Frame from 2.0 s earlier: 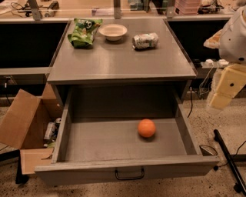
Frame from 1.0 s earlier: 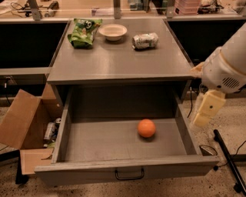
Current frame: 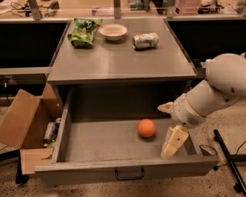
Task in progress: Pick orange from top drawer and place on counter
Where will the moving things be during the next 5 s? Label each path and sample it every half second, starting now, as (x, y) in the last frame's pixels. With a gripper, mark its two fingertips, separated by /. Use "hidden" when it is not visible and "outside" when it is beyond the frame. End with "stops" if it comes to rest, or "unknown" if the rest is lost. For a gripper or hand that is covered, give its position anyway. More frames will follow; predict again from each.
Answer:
orange: (146, 128) (146, 128) (146, 128) (146, 128) (146, 128) (146, 128) (146, 128) (146, 126) (148, 123) (150, 118) (151, 111)
robot gripper: (158, 108)/(165, 157) (157, 106)/(163, 154) (158, 102)/(161, 146) (155, 101)/(157, 143) (152, 103)/(153, 143) (149, 108)/(150, 143) (145, 116)/(145, 141) (145, 117)/(144, 138) (146, 114)/(146, 134) (148, 110)/(148, 130) (150, 102)/(150, 123)

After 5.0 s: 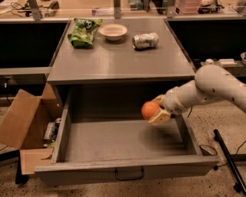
orange: (151, 111) (151, 98) (150, 86) (150, 83) (149, 76) (148, 67) (146, 58) (146, 56) (145, 54) (144, 52) (143, 52)
robot gripper: (150, 102)/(150, 123) (150, 89)/(148, 111) (148, 76)/(146, 100) (148, 73)/(146, 97) (147, 67)/(145, 89) (147, 59)/(143, 80) (146, 52)/(142, 70) (146, 50)/(140, 67) (146, 48)/(139, 64) (145, 47)/(137, 61) (144, 47)/(136, 61)

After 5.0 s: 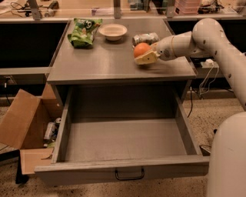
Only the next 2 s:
robot gripper: (144, 47)/(136, 61) (143, 48)/(135, 62) (142, 48)/(134, 63) (142, 47)/(133, 65) (141, 46)/(133, 67)

